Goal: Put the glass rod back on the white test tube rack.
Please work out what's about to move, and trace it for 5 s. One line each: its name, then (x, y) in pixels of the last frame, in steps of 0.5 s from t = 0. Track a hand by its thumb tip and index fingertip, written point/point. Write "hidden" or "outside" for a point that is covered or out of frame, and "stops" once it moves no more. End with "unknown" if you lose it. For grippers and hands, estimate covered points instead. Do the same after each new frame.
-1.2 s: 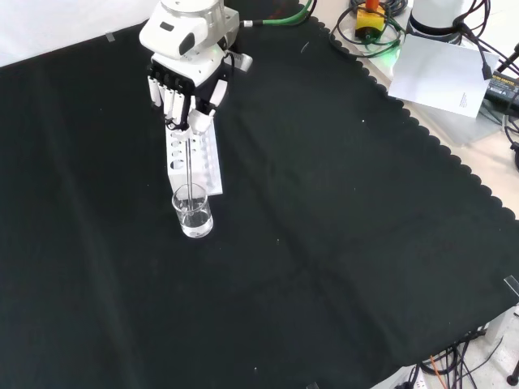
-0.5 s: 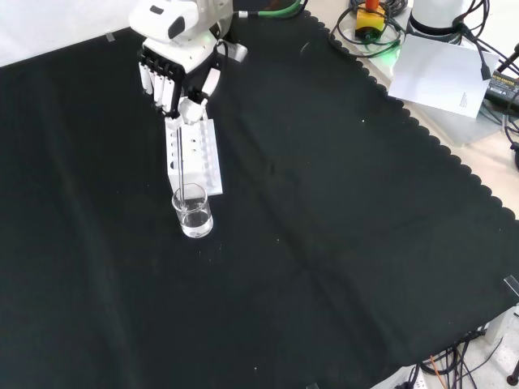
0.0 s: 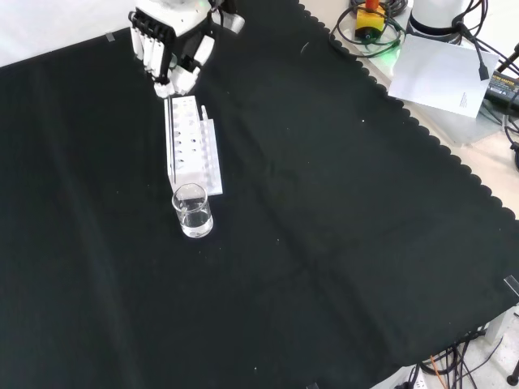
glass rod: (172, 135) (161, 119) (149, 103) (157, 97) (173, 97) (182, 106) (177, 111) (175, 115) (174, 121) (174, 131) (175, 139)
white five-fingered robot hand: (178, 88)/(164, 92) (166, 69)/(151, 71) (153, 56)/(138, 58) (161, 49)/(146, 49) (179, 47)/(165, 48) (188, 56)/(173, 57) (183, 62)/(168, 64) (181, 66)/(166, 69) (179, 75)/(164, 78) (177, 89)/(164, 94) (175, 102)/(162, 107)

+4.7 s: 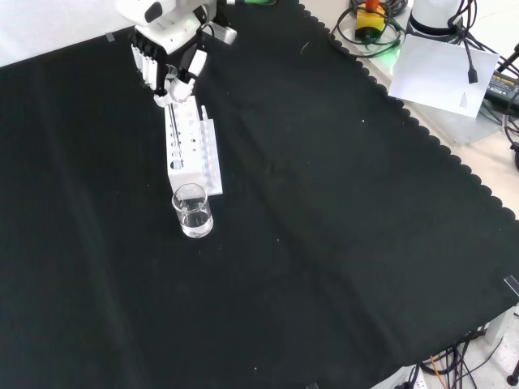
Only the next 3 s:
white five-fingered robot hand: (177, 96)/(164, 102) (174, 105)/(161, 111) (174, 100)/(162, 106) (176, 103)/(164, 109) (177, 100)/(163, 106) (177, 95)/(155, 100) (176, 88)/(151, 92)

